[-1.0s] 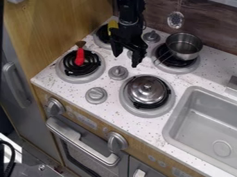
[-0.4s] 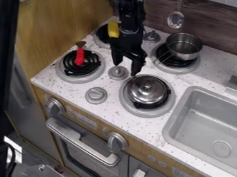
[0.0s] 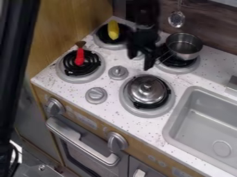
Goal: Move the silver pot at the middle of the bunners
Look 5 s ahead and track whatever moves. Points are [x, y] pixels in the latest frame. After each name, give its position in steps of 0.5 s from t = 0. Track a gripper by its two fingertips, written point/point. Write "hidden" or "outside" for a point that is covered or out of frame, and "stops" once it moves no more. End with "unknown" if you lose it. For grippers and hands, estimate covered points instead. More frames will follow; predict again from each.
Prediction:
silver pot with wire handle: [183, 47] [183, 47] [183, 47] [183, 47] [183, 47] [182, 48] [181, 49] [177, 50] [161, 48] [145, 47] [128, 47]
black robot gripper: [131, 59]/[146, 70] [146, 56]/[160, 68] [156, 60]/[170, 72] [175, 55]/[189, 68] [185, 52]/[200, 65] [189, 52]/[204, 65] [189, 54]/[204, 67] [186, 56]/[200, 68] [171, 58]/[180, 66] [155, 59]/[161, 64] [138, 57]/[142, 61]

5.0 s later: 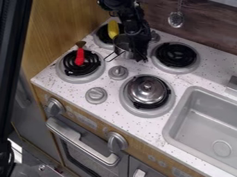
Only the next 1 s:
silver pot with wire handle: [128, 47] [117, 50] [114, 54]
black robot gripper: [138, 57]/[142, 61] [127, 59]/[131, 63] [124, 62]/[128, 67]

